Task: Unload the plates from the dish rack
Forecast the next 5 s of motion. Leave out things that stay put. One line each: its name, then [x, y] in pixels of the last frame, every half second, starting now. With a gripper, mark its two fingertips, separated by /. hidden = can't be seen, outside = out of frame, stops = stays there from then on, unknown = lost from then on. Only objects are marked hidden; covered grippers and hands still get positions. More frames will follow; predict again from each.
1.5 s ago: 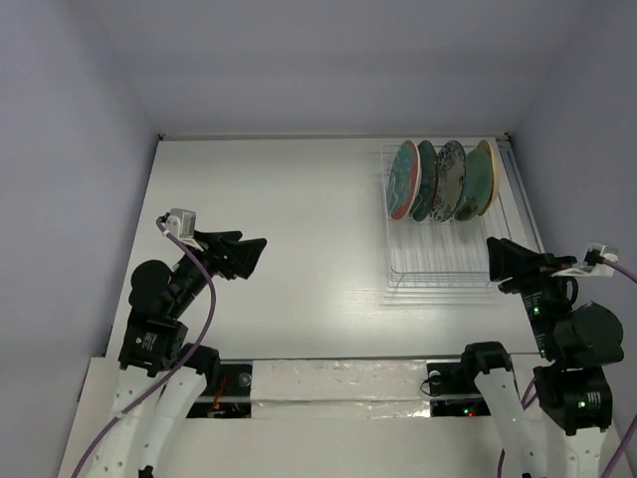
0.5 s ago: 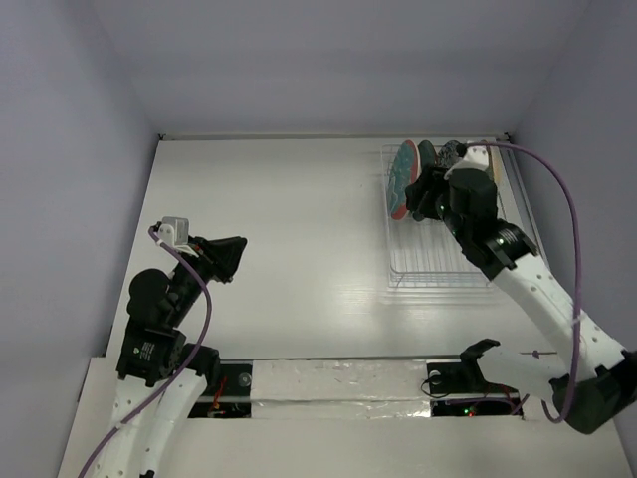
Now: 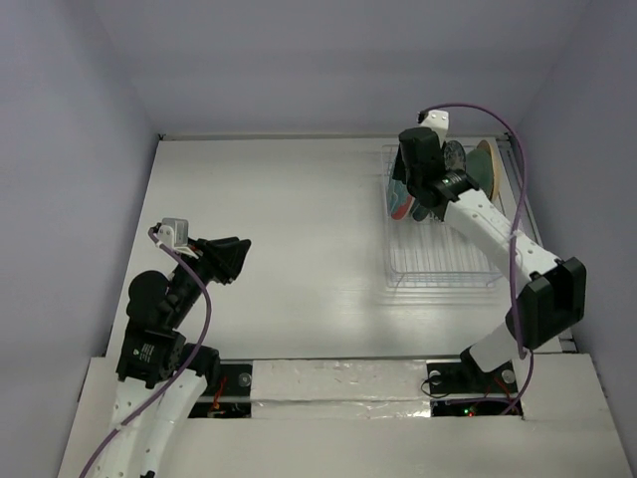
red and teal flower plate: [404, 180] [409, 175] [414, 170] [355, 170] [306, 211] [302, 217] [308, 225] stops
dark teal plate: [424, 180] [424, 180] [424, 180] [424, 180] [424, 180] [424, 180] [424, 180] hidden [424, 180] [424, 180] [434, 167]
right gripper: [397, 171]/[419, 171] [404, 168]/[419, 168] [411, 165]/[420, 165] [371, 164]/[375, 168] [327, 201]/[331, 206] [324, 211]/[327, 218] [326, 228]/[337, 230] [377, 193]/[392, 196] [408, 179]/[426, 179] [420, 173]/[427, 173] [428, 163]/[435, 163]

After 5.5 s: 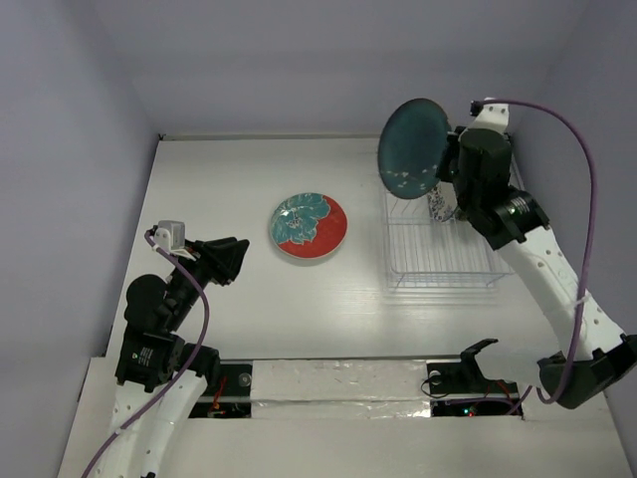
dark teal plate: [414, 148] [315, 205] [309, 214] [310, 219] [313, 222] stops
white plate with blue floral rim: [449, 180] [449, 180] [449, 180] [449, 180] [449, 180] [449, 180] [449, 180] [449, 180] [452, 180] [444, 150] [338, 191]
right gripper: [438, 169]/[443, 172] [345, 201]/[349, 205] [336, 211]/[340, 215] [331, 212]/[339, 218] [328, 225]/[341, 231] [363, 213]/[381, 217] [426, 187]/[449, 190] [439, 182]/[459, 184] [445, 182]/[452, 183] [450, 176]/[455, 179] [361, 196]/[365, 201]

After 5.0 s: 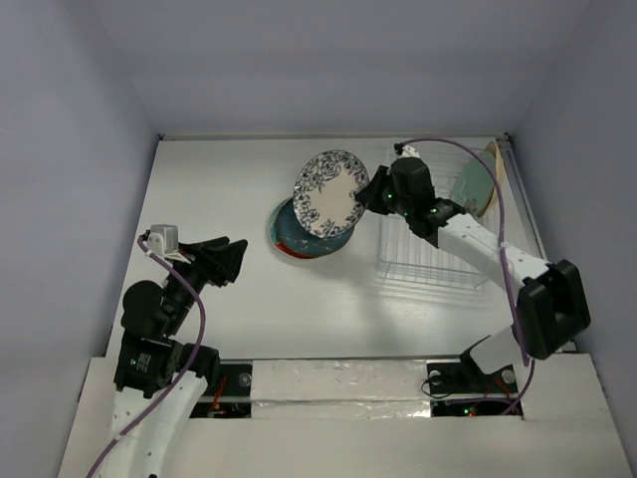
white plate with blue floral rim: [331, 194] [314, 209] [311, 216] [310, 221] stops
light green flower plate: [473, 185] [473, 185] [473, 185] [473, 185] [473, 185] [473, 185] [473, 185] [473, 185] [473, 185] [471, 178] [469, 169]
right gripper: [355, 197]/[359, 202] [336, 212]/[340, 217] [332, 217]/[338, 223] [320, 232]/[337, 237] [331, 242]/[347, 241] [398, 186]/[402, 207] [454, 203]/[473, 206] [458, 208]/[475, 210] [462, 208]/[471, 211] [460, 201]/[467, 204] [460, 195]/[466, 197]

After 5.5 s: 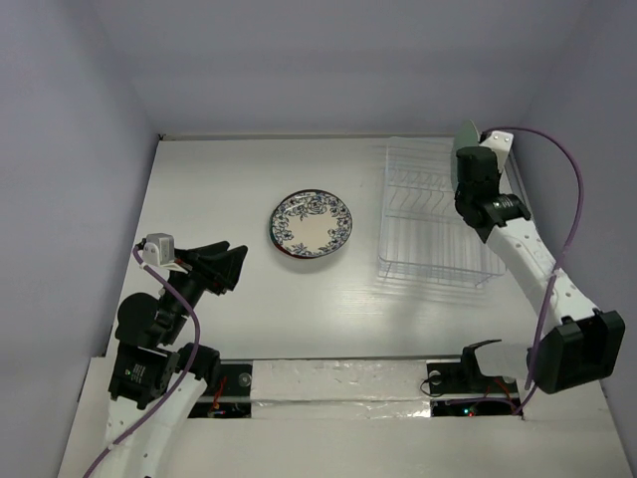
light green flower plate: [467, 159] [365, 165] [313, 198] [307, 217] [307, 223] stops
right gripper: [459, 189]/[465, 190] [376, 193]/[380, 197] [327, 221]/[332, 226] [315, 236]/[323, 242] [304, 243]/[321, 251] [309, 251]/[328, 256] [401, 212]/[428, 214] [457, 181]/[491, 181] [463, 168]/[497, 167] [477, 163]/[494, 162] [483, 162]/[493, 161]

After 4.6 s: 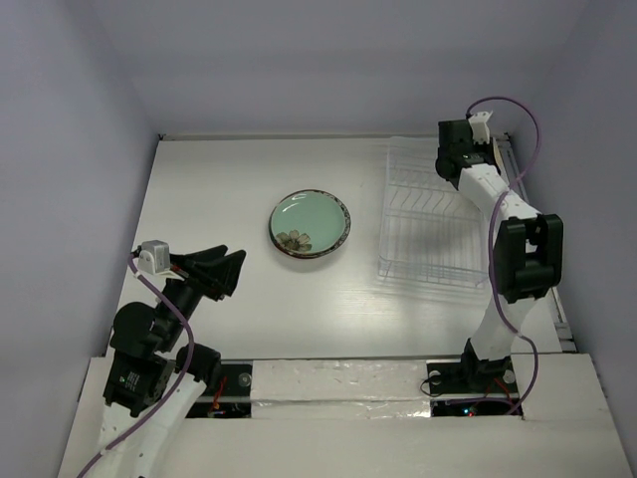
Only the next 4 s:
tan plate with bird design: [490, 173] [492, 170] [490, 148] [394, 137] [324, 204] [310, 218] stops
left gripper: [227, 246]/[246, 252] [227, 246]/[246, 252] [227, 246]/[246, 252] [229, 245]/[248, 250] [229, 243]/[249, 246] [226, 240]/[246, 242] [224, 240]/[245, 242] [215, 238]/[241, 240] [184, 229]/[215, 229]
right gripper: [480, 162]/[493, 161] [484, 161]/[493, 160] [489, 155]/[497, 155] [421, 156]/[424, 165] [352, 211]/[356, 215] [335, 221]/[339, 225] [324, 218]/[347, 226] [350, 209]/[375, 214] [489, 187]/[506, 186]

